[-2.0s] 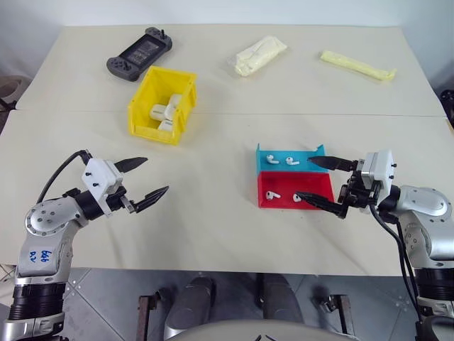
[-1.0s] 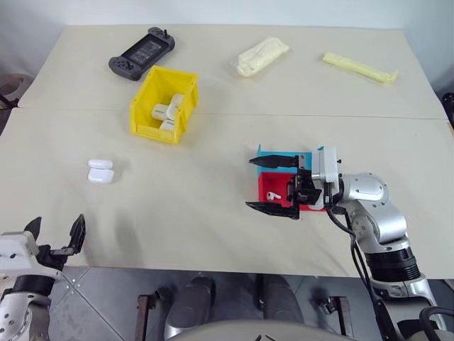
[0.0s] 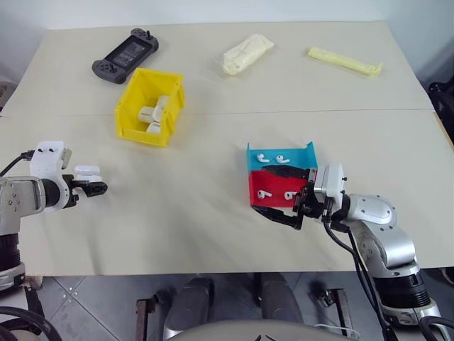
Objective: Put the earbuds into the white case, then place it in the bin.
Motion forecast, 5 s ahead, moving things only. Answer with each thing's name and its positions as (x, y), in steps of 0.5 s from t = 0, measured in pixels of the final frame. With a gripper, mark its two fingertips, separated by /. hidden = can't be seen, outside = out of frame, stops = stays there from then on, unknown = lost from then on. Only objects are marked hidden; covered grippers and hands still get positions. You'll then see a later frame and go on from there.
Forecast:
white earbud charging case: (88, 177) (94, 175) (115, 168) (161, 161) (202, 174) (243, 187) (260, 191) (256, 189) (253, 186) stops
white earbud: (291, 195) (293, 196) (295, 196) (299, 197) (301, 197) (303, 197) (301, 197) (300, 197) (298, 196) (300, 197) (305, 198)
white earbud: (282, 159) (285, 160) (286, 160) (291, 161) (293, 161) (295, 161) (292, 160) stops
left gripper: (77, 183)/(107, 187) (81, 180)/(112, 183) (104, 169)/(132, 177) (153, 156)/(179, 175) (195, 166)/(216, 191) (237, 175)/(253, 207) (255, 178)/(269, 213) (250, 177)/(265, 210) (248, 175)/(263, 207) stops
right gripper: (261, 168)/(250, 205) (262, 167)/(250, 205) (269, 164)/(255, 202) (285, 162)/(270, 199) (297, 170)/(287, 208) (308, 179)/(303, 216) (306, 180)/(303, 208) (300, 189)/(298, 201) (297, 193)/(297, 200) (298, 193)/(297, 201) (302, 193)/(300, 202)

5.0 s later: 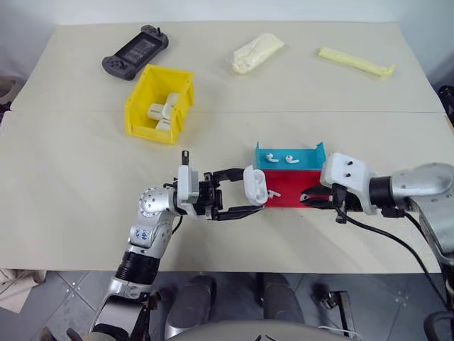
white earbud charging case: (255, 185) (251, 175) (258, 178) (262, 179) (262, 182) (262, 183) (261, 176) (252, 175) (248, 180) stops
white earbud: (305, 198) (290, 168) (276, 156) (269, 161) (268, 168) (269, 174) (265, 166) (255, 167) (250, 173) (249, 171) (246, 171)
white earbud: (291, 159) (289, 159) hidden hidden (289, 159) (289, 159) (290, 160) (289, 159) (289, 160) (287, 158) (280, 153)
left gripper: (250, 173)/(264, 207) (245, 163)/(260, 197) (252, 168)/(265, 202) (256, 170)/(270, 203) (257, 173)/(270, 206) (257, 173)/(272, 207) (254, 164)/(271, 198) (246, 165)/(262, 197) (242, 170)/(258, 201) (241, 170)/(258, 199) (239, 170)/(256, 198)
right gripper: (302, 193)/(300, 202) (292, 161)/(284, 171) (277, 147)/(270, 158) (269, 153)/(262, 163) (267, 158)/(261, 170) (275, 143)/(260, 178) (309, 153)/(289, 191) (327, 148)/(309, 182) (315, 121)/(302, 153) (292, 132)/(287, 163) (279, 141)/(279, 157)

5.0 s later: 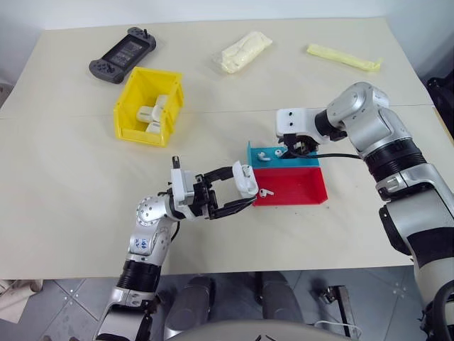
white earbud charging case: (245, 179) (243, 178) (241, 177) (240, 176) (239, 177) (240, 176) (246, 172) (254, 168) (259, 164) (258, 163) (256, 161)
white earbud: (246, 171) (244, 170) (243, 169) (241, 168) (240, 169) (241, 168) (248, 165) (257, 160) (263, 157) (263, 155) (261, 152)
white earbud: (280, 153) (279, 153) (280, 153) (281, 153) (279, 153) (291, 150) (303, 145) (287, 144) (272, 154) (269, 159) (264, 163)
left gripper: (239, 170)/(256, 198) (237, 168)/(254, 196) (236, 168)/(253, 195) (234, 168)/(252, 195) (233, 168)/(251, 195) (234, 167)/(252, 194) (239, 164)/(257, 192) (248, 160)/(264, 190) (253, 157)/(269, 187) (253, 156)/(268, 185) (251, 154)/(265, 183)
right gripper: (279, 141)/(279, 157) (274, 143)/(277, 159) (275, 143)/(277, 159) (277, 145)/(281, 159) (277, 148)/(279, 157) (289, 145)/(290, 154) (303, 140)/(300, 149) (289, 139)/(283, 147) (275, 149)/(266, 157) (271, 154)/(263, 163) (266, 153)/(258, 172)

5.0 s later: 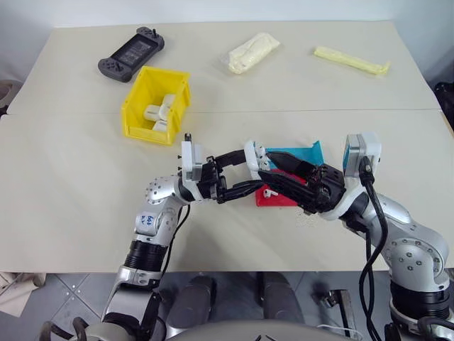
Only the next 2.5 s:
white earbud charging case: (256, 161) (239, 153) (247, 178) (247, 179) (193, 163) (148, 143)
white earbud: (261, 152) (241, 139) hidden hidden hidden hidden
white earbud: (264, 163) (244, 154) hidden hidden hidden hidden
left gripper: (251, 154)/(265, 183) (235, 146)/(247, 173) (243, 166)/(249, 194) (243, 167)/(250, 196) (186, 157)/(202, 176) (138, 144)/(162, 150)
right gripper: (266, 153)/(258, 172) (289, 162)/(281, 176) (261, 171)/(261, 175) (281, 182)/(281, 186) (310, 172)/(300, 187) (322, 158)/(300, 190)

